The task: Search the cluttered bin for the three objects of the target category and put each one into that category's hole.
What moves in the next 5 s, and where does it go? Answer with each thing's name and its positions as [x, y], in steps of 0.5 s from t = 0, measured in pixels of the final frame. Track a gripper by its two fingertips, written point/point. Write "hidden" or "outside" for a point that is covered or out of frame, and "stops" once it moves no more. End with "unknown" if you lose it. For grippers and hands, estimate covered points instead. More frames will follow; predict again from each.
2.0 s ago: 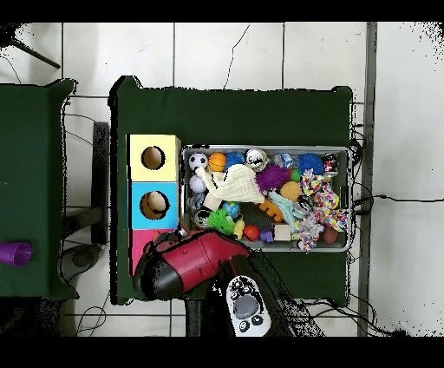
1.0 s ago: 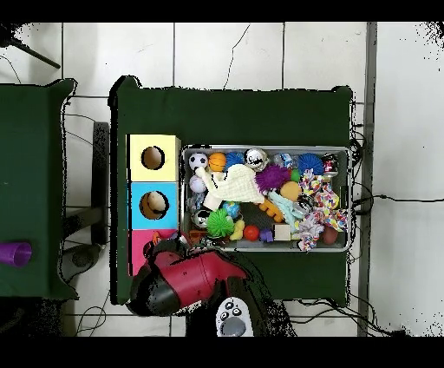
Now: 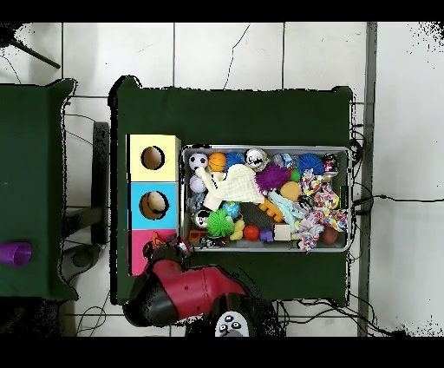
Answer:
gripper: [175, 235]/[175, 235] [170, 247]/[170, 247] [167, 249]/[167, 249] [171, 268]/[171, 268] [173, 276]/[173, 276] [172, 267]/[172, 267] [177, 265]/[177, 265] [170, 259]/[170, 259] [160, 255]/[160, 255] [157, 237]/[157, 237] [150, 218]/[150, 218]

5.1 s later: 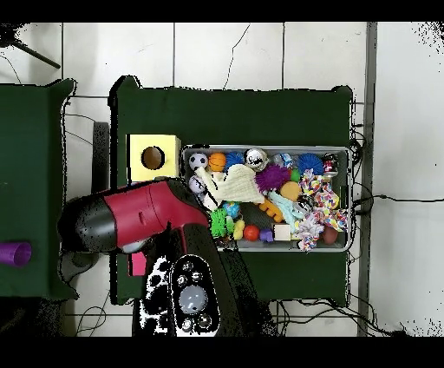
gripper: [150, 216]/[150, 216] [151, 203]/[151, 203] [157, 196]/[157, 196] [160, 192]/[160, 192] [162, 187]/[162, 187] [167, 194]/[167, 194] [178, 200]/[178, 200] [182, 209]/[182, 209] [180, 221]/[180, 221] [178, 230]/[178, 230] [173, 233]/[173, 233]

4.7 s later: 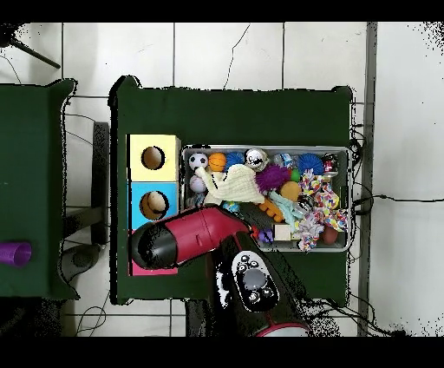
gripper: [175, 233]/[175, 233] [173, 233]/[173, 233] [173, 233]/[173, 233] [167, 246]/[167, 246] [160, 264]/[160, 264] [158, 268]/[158, 268] [155, 265]/[155, 265] [151, 273]/[151, 273] [148, 274]/[148, 274] [147, 271]/[147, 271] [146, 260]/[146, 260]

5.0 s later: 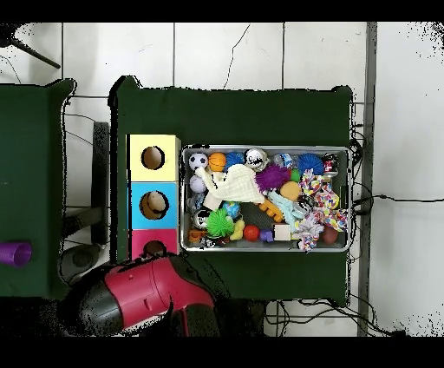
gripper: [147, 261]/[147, 261] [147, 259]/[147, 259] [145, 263]/[158, 254] [147, 262]/[160, 254] [147, 265]/[160, 256] [146, 265]/[159, 257] [144, 265]/[156, 257] [148, 261]/[150, 259] stops

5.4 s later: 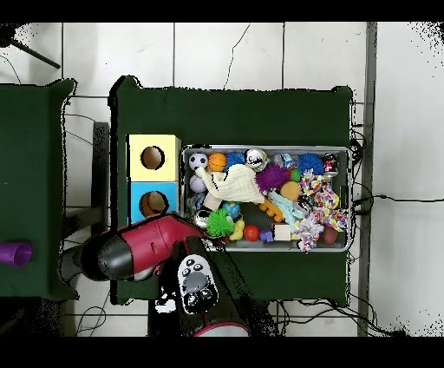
gripper: [148, 250]/[150, 248] [155, 243]/[157, 241] [156, 243]/[158, 242] stops

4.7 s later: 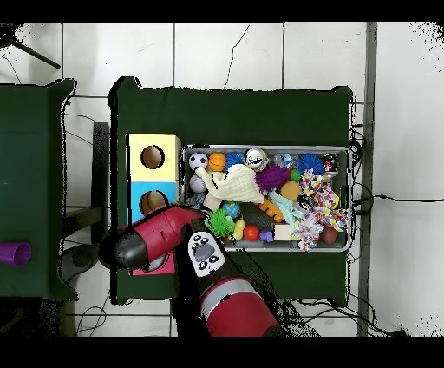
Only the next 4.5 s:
gripper: [155, 245]/[160, 240] [155, 245]/[160, 240] [154, 246]/[160, 241] [151, 248]/[158, 241] [155, 244]/[156, 243] [156, 243]/[157, 242] [152, 248]/[157, 242] [149, 248]/[159, 238] [148, 241]/[158, 231] [149, 228]/[160, 218]

